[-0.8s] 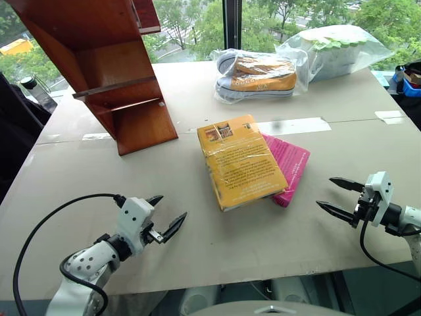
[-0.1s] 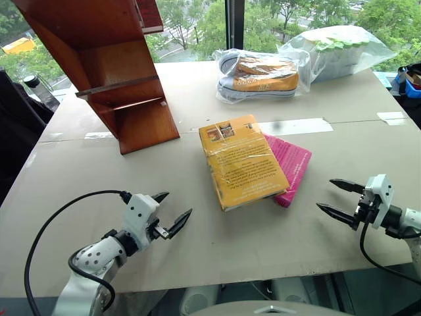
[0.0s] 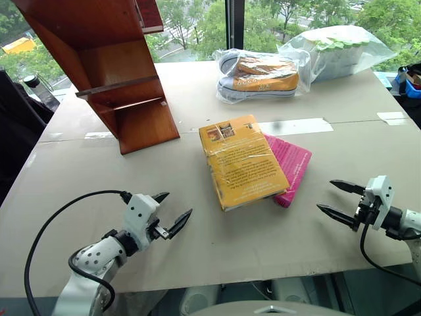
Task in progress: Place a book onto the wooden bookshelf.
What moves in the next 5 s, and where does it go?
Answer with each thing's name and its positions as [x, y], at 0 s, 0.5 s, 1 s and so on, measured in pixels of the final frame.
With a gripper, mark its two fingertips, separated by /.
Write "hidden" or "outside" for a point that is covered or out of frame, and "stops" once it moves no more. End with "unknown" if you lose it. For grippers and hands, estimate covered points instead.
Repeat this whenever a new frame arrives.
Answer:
yellow book: [242, 163] [242, 163] [243, 162] [239, 144] [233, 66] [172, 48] [121, 68] [116, 68] [121, 67] [124, 65] [132, 64]
left gripper: [170, 192]/[193, 209] [202, 189]/[220, 196] [223, 186]/[241, 183] [228, 172]/[243, 168] [209, 92]/[225, 94] [155, 57]/[164, 68] [117, 67]/[121, 82] [114, 69]/[124, 87] [121, 77]/[142, 100] [163, 96]/[198, 115] [199, 80]/[228, 87]
right gripper: [329, 182]/[316, 205] [337, 181]/[326, 212] [340, 178]/[329, 215] [337, 168]/[324, 205] [321, 129]/[309, 163] [301, 98]/[292, 127] [290, 89]/[279, 115] [289, 89]/[276, 114] [290, 93]/[277, 117] [293, 98]/[280, 120] [308, 96]/[290, 119]

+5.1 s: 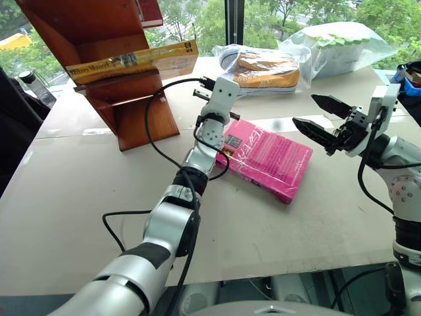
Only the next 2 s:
yellow book: [134, 63] [122, 64] [116, 65] [118, 68] [122, 71]
left gripper: [207, 76]/[234, 82] [191, 57]/[203, 57] [182, 59]/[185, 56] [190, 126]/[194, 125] [185, 190]/[189, 190]
right gripper: [310, 95]/[292, 118] [311, 95]/[293, 118] [313, 99]/[294, 121] [317, 120]/[302, 141] [328, 157]/[312, 177]

